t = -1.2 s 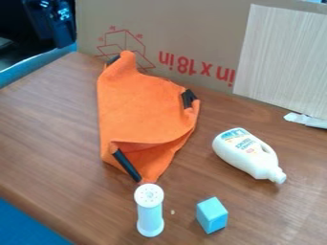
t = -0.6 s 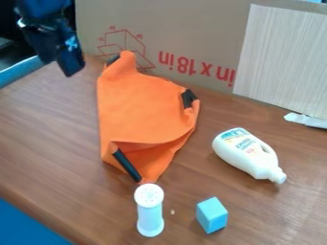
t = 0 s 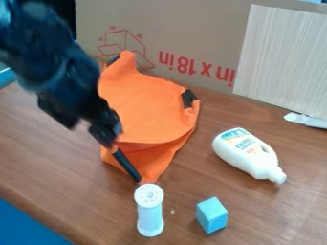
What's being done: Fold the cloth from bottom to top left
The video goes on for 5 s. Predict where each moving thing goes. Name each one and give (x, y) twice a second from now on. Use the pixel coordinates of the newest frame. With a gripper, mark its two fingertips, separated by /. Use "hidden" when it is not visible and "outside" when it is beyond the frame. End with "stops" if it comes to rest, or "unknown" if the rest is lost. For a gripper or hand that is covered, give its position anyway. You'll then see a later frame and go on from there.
orange cloth: (143, 118) (143, 118) (143, 118) (143, 118) (142, 119) (141, 123) (136, 139) (131, 121) (127, 110) (125, 102) (124, 96)
black robot gripper: (75, 127)/(106, 145) (91, 164)/(121, 161) (96, 168)/(123, 160) (101, 166)/(122, 158) (106, 167)/(119, 161) (107, 173)/(113, 169) (96, 193)/(103, 190) (86, 107)/(94, 103) (83, 77)/(90, 72) (84, 58)/(90, 54) (89, 48)/(95, 44)

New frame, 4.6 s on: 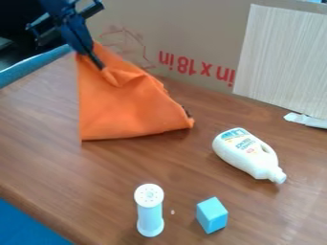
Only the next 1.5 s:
black robot gripper: (84, 54)/(90, 51) (90, 47)/(96, 43) (88, 46)/(104, 37) (83, 30)/(113, 19)

